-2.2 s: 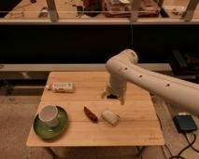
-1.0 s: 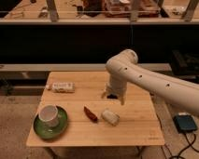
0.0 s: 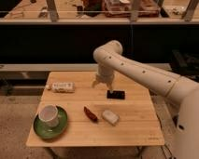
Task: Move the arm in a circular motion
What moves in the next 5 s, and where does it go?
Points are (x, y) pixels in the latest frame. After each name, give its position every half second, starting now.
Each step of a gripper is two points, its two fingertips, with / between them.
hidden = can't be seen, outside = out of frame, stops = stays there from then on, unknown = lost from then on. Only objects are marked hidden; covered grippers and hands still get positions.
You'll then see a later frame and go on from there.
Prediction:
robot's right gripper: (110, 91)/(92, 87) (113, 86)/(96, 80) (122, 95)/(105, 87) (118, 106)/(100, 98) (113, 99)/(95, 92) (110, 87)/(94, 80) (125, 91)/(109, 82) (127, 100)/(109, 92) (108, 95)/(90, 89) (106, 92)/(89, 84) (122, 92)/(107, 82)

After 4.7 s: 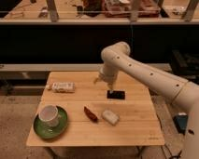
robot's right gripper: (111, 92)/(95, 83) (129, 95)/(113, 85) (130, 98)/(113, 89) (112, 98)/(94, 91) (102, 94)/(85, 86) (113, 92)/(97, 83) (130, 97)/(115, 86) (127, 99)/(114, 90) (123, 105)/(121, 104) (118, 124)/(117, 124) (94, 127)/(93, 127)

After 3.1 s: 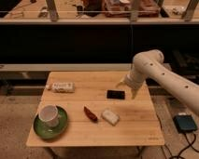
robot's right gripper: (131, 97)/(116, 87) (124, 98)/(113, 92) (123, 108)/(122, 108) (113, 127)/(112, 126) (90, 126)/(88, 126) (78, 111)/(76, 111) (87, 96)/(82, 96) (103, 83)/(91, 82) (104, 82)/(100, 81) (110, 88)/(100, 86) (120, 99)/(115, 98)

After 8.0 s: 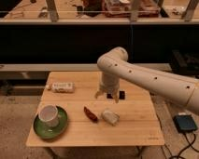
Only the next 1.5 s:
robot's right gripper: (115, 101)/(96, 98) (113, 99)/(94, 95) (108, 86)/(101, 84) (127, 83)/(125, 82)

